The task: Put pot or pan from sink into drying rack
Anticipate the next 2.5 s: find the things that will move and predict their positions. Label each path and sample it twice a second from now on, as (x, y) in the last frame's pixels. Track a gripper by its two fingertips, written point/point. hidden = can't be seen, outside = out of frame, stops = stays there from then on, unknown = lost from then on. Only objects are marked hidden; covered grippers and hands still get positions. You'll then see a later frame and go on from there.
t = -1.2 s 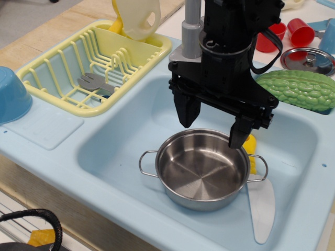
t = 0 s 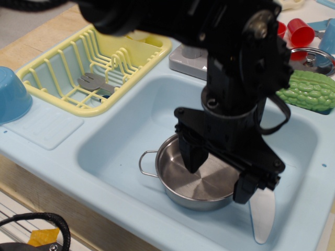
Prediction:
stainless steel pot: (203, 169) (204, 169) (196, 170) (184, 161) (170, 124) (156, 90)
black robot gripper: (192, 172)/(240, 202) (201, 191)/(237, 218) (210, 202)/(227, 216) (214, 195)/(220, 204) (199, 158)/(204, 167) (184, 124)/(189, 132)

